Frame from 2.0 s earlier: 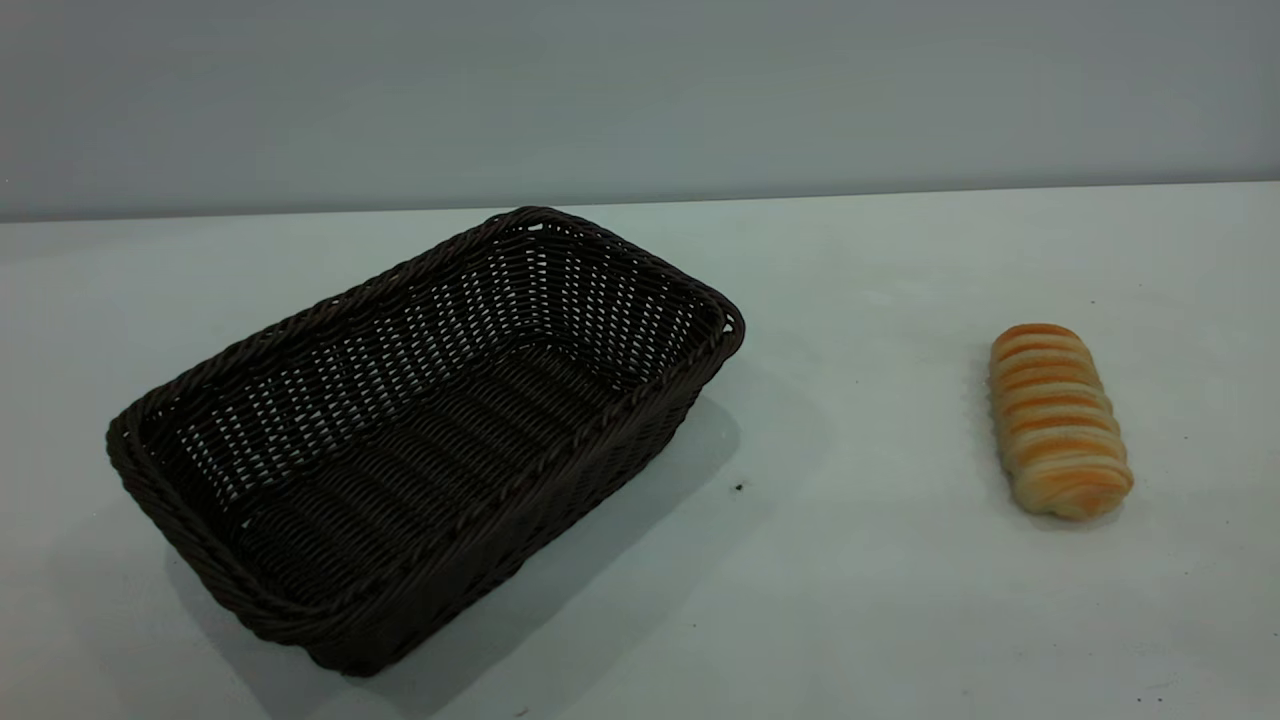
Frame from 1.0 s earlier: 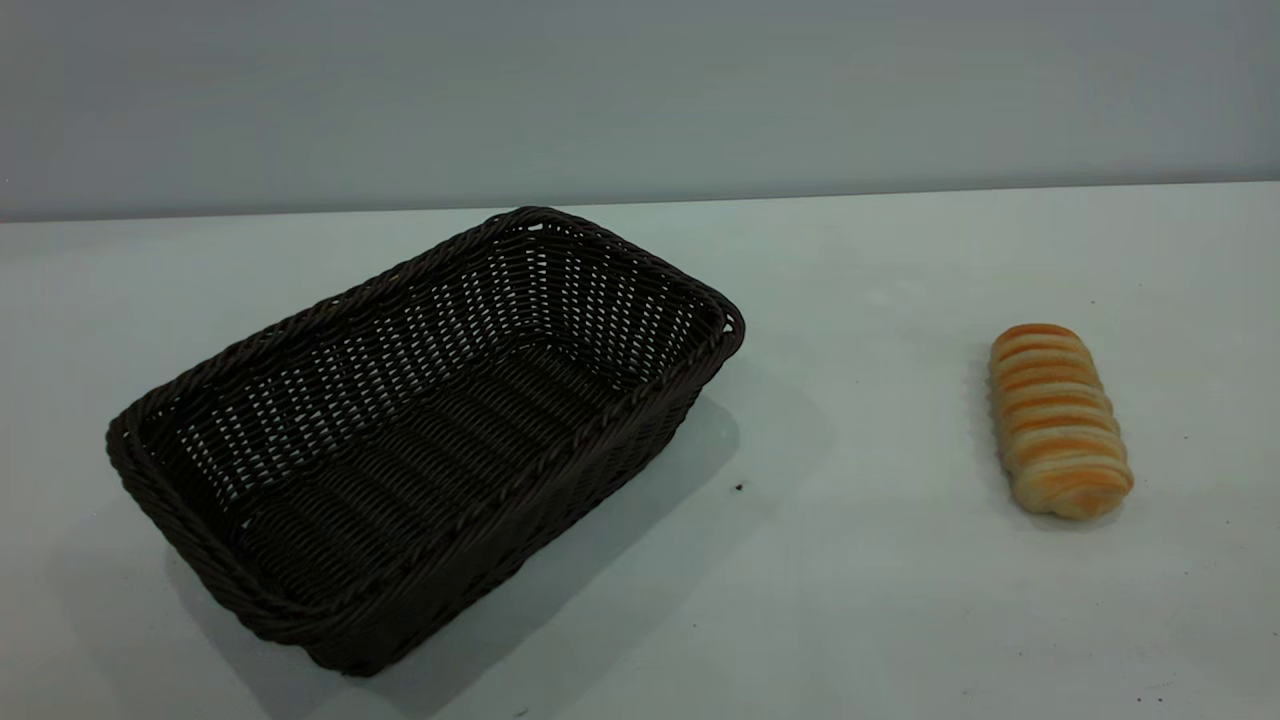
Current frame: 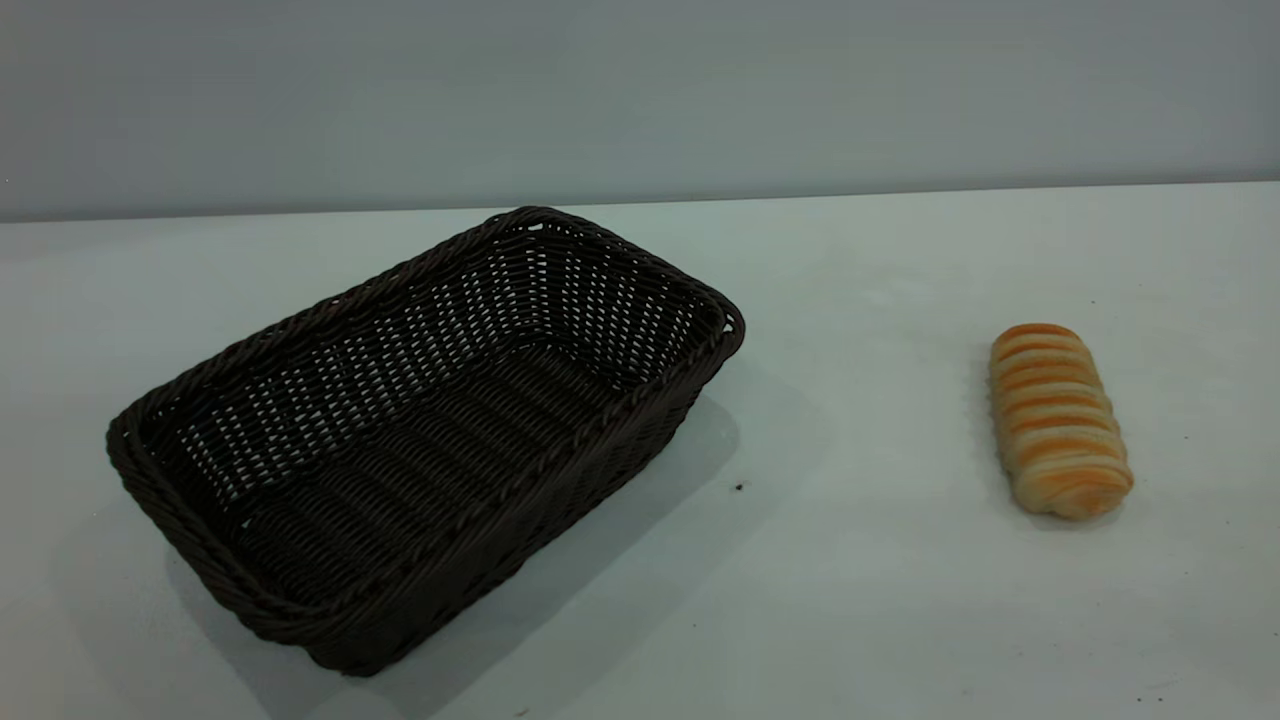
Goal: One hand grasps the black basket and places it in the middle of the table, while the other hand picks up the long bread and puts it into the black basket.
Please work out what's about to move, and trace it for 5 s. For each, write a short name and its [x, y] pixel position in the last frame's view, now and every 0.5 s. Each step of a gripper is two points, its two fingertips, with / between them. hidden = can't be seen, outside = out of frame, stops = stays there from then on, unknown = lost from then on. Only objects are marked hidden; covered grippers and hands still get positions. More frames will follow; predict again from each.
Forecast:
black wicker basket: [424, 438] [424, 438] [424, 438] [424, 438] [425, 439] [439, 451] [468, 417] [498, 434] [528, 450] [546, 459] [553, 462]
robot's left gripper: outside outside [24, 470]/[121, 377] [109, 511]/[204, 432] [148, 573]/[241, 501] [196, 556]/[218, 539] [224, 429]/[246, 419] [297, 374]/[317, 364] [308, 479]/[329, 469] [302, 496]/[347, 474] [285, 498]/[371, 453]

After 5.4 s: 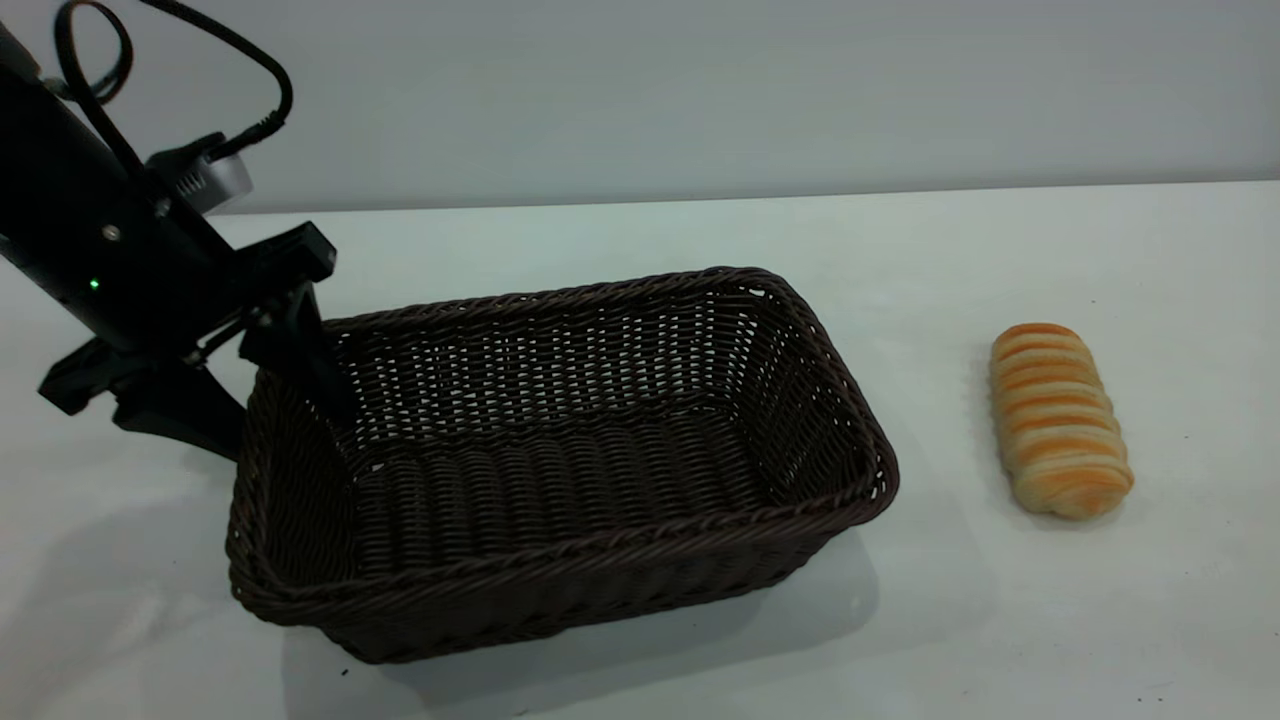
long ridged bread: [1060, 420] [1060, 420] [1060, 420] [1060, 420] [1060, 420] [1060, 419] [1060, 419] [1020, 412] [879, 391] [738, 369] [670, 403]
robot's left gripper: [271, 457]/[357, 413] [203, 416]/[297, 382] [92, 86]/[193, 39] outside outside stops
robot's right gripper: outside outside outside [1146, 313]/[1192, 320] [1049, 331]/[1114, 335] [1079, 411]/[1147, 407] [1059, 479]/[1121, 478] [1104, 392]/[1110, 392] [905, 117]/[911, 117] [712, 365]/[717, 363] [684, 416]/[691, 413]

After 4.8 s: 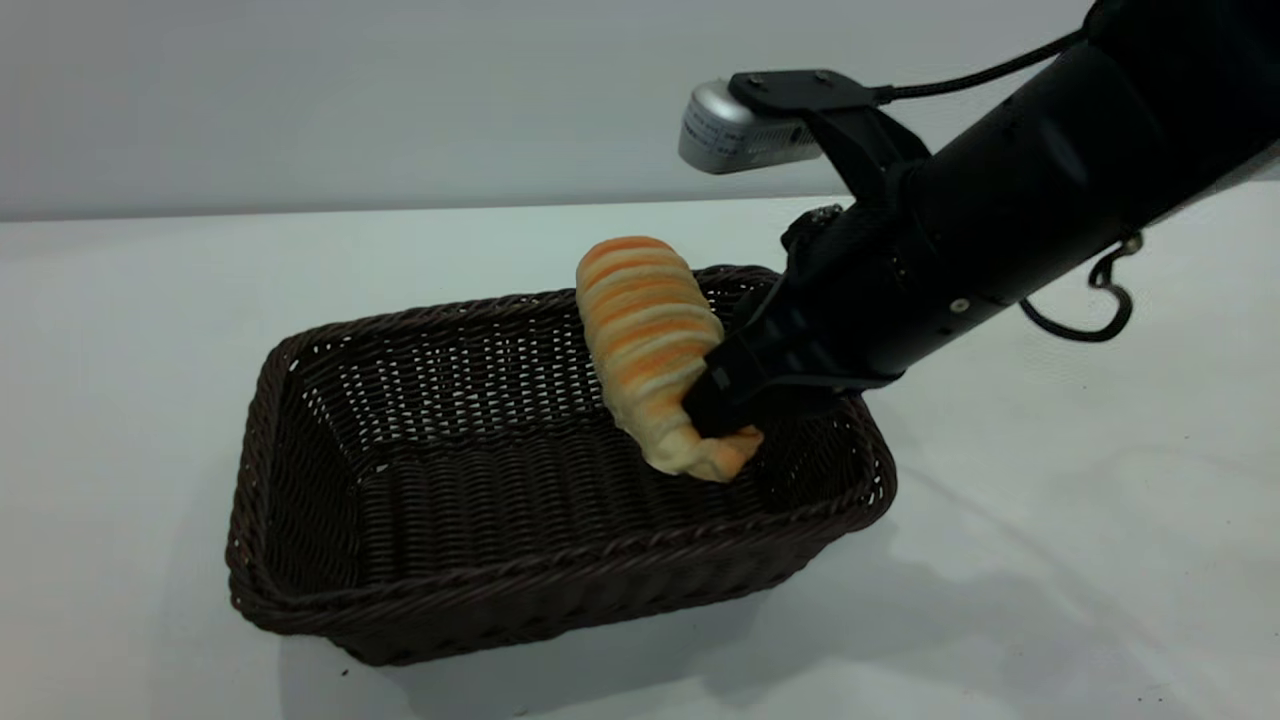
long ridged bread: [664, 358] [676, 452] [720, 442] stops
robot's right gripper: [705, 415]/[710, 413] [662, 429]/[710, 405] [708, 62]/[776, 30] outside outside outside outside outside outside outside outside

